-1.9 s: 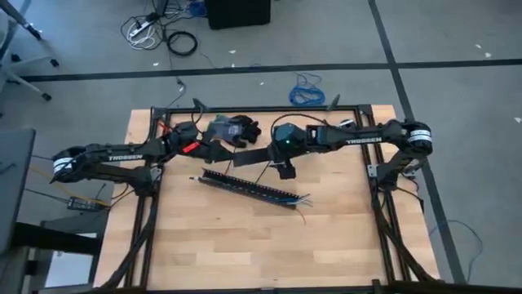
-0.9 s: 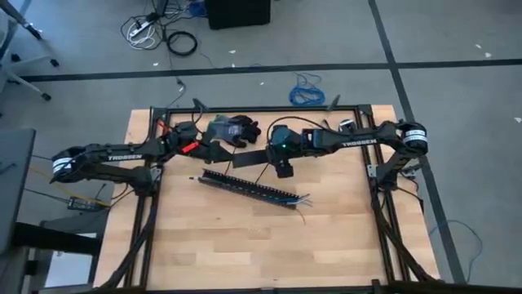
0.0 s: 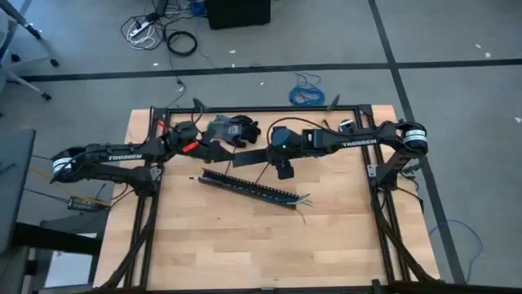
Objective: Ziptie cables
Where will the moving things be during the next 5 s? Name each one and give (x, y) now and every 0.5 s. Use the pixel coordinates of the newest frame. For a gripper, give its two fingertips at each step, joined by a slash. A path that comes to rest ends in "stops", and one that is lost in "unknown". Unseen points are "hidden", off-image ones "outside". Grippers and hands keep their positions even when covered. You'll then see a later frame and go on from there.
black cable duct cover: (281, 152) (281, 151) (284, 154) (288, 159) (286, 164) (286, 168) (286, 169) (288, 170) (291, 172) stops
left gripper: (235, 158)/(235, 156) (234, 159)/(235, 156) (233, 160)/(234, 157) (219, 158)/(224, 155) (207, 163)/(212, 160) (203, 169)/(207, 164) (201, 174)/(204, 166) (206, 179)/(209, 169) (215, 183)/(220, 171) (221, 185)/(225, 173) (223, 187)/(227, 176)
right gripper: (276, 159)/(273, 147) (276, 159)/(273, 146) (279, 162)/(277, 149) (281, 166)/(281, 153) (280, 169)/(282, 157) (279, 172)/(282, 160) (280, 173)/(283, 161) (281, 174)/(284, 162) (284, 176)/(287, 164) stops

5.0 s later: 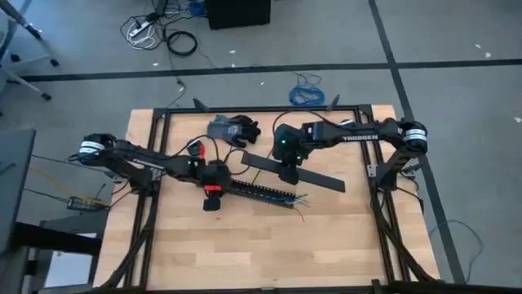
black cable duct cover: (294, 172) (297, 172) (298, 172) (298, 173) (296, 177) (288, 179) (283, 181) stops
left gripper: (223, 187)/(227, 176) (230, 187)/(230, 179) (233, 189)/(233, 180) (233, 186)/(232, 177) (226, 175)/(224, 165) (222, 169)/(220, 159) (223, 167)/(221, 158) (225, 170)/(223, 160) (226, 171)/(224, 161) (234, 175)/(232, 169) (241, 178)/(238, 175)
right gripper: (286, 176)/(290, 164) (289, 176)/(292, 164) (291, 176)/(293, 164) (291, 177)/(293, 165) (289, 183)/(289, 170) (281, 186)/(279, 174) (276, 189)/(274, 176) stops

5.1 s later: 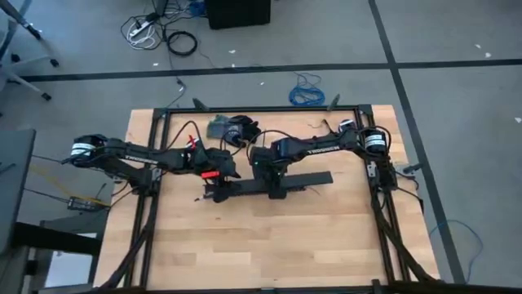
black slotted cable duct with wires: (254, 189) (254, 189) (254, 189) (255, 189) (256, 189) (257, 189) (257, 189) (257, 189) (257, 189) (256, 185) (254, 177)
right gripper: (273, 189)/(272, 176) (273, 188)/(272, 175) (273, 189)/(272, 176) (274, 189)/(273, 176) (274, 189)/(273, 177) (278, 188)/(275, 176) (285, 186)/(278, 174) (300, 188)/(296, 174) (314, 189)/(312, 174) (319, 186)/(318, 175) (318, 181)/(319, 174)

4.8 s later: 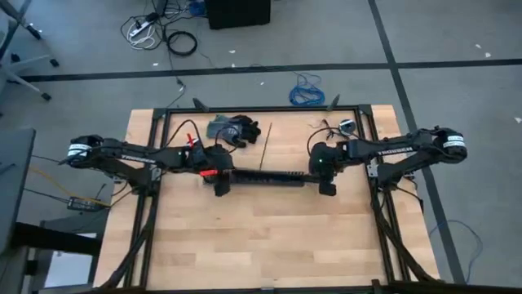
black cable duct cover: (281, 176) (284, 166) (288, 155) (289, 148) (280, 151) (270, 153) (264, 153) (262, 148) (259, 142) stops
left gripper: (234, 180)/(236, 168) (238, 172)/(240, 161) (243, 165)/(243, 153) (247, 160)/(247, 147) (251, 161)/(252, 149) (255, 162)/(257, 151) (258, 162)/(259, 151) (258, 158)/(257, 147) (258, 154)/(254, 142) (258, 154)/(254, 142) (262, 152)/(258, 140)
right gripper: (318, 182)/(319, 175) (319, 179)/(319, 173) (319, 175)/(319, 171) (318, 173)/(317, 170) (306, 175)/(306, 172) (295, 178)/(294, 174) (288, 178)/(286, 174) (286, 174)/(284, 169) (283, 169)/(283, 165) (284, 166)/(283, 162) (285, 164)/(284, 160)

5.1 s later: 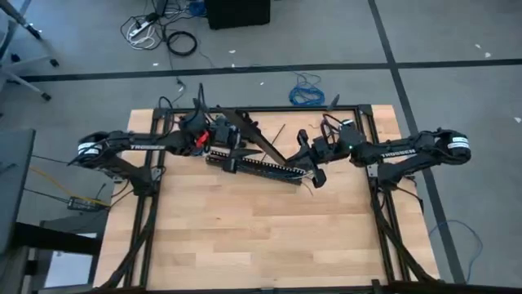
black cable duct cover: (258, 140) (255, 141) (254, 130) (254, 111) (255, 96) (259, 100) stops
left gripper: (263, 152)/(259, 140) (264, 152)/(260, 143) (264, 143)/(259, 135) (262, 125)/(258, 120) (261, 113)/(258, 108) (267, 116)/(263, 112) (269, 118)/(266, 114) stops
right gripper: (285, 164)/(284, 160) (283, 162)/(283, 157) (280, 154)/(282, 146) (275, 142)/(280, 128) (271, 131)/(279, 114) (271, 131)/(278, 112) (267, 128)/(277, 110) (269, 127)/(277, 111) (271, 126)/(278, 112) (273, 125)/(278, 113) (278, 127)/(282, 119)

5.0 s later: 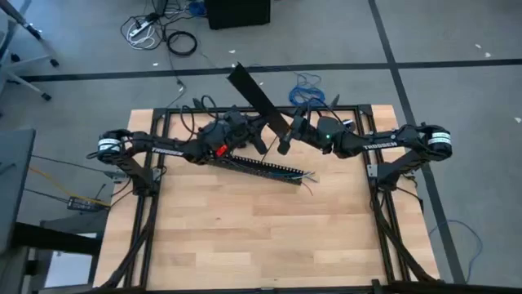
black cable duct cover: (261, 103) (261, 103) (262, 103) (264, 103) (268, 105) (285, 124) (294, 155) (297, 173) stops
left gripper: (269, 119)/(266, 115) (269, 119)/(266, 115) (270, 122)/(265, 115) (271, 123)/(264, 114) (267, 124)/(261, 114) (252, 129)/(247, 118) (254, 136)/(251, 123) (267, 146)/(259, 136) (280, 155)/(268, 146) (285, 160)/(273, 150) (285, 163)/(274, 155)
right gripper: (278, 127)/(282, 119) (278, 127)/(282, 119) (278, 127)/(282, 119) (279, 127)/(283, 119) (285, 131)/(290, 122) (305, 147)/(311, 137) (314, 171)/(320, 160) (316, 184)/(320, 172) stops

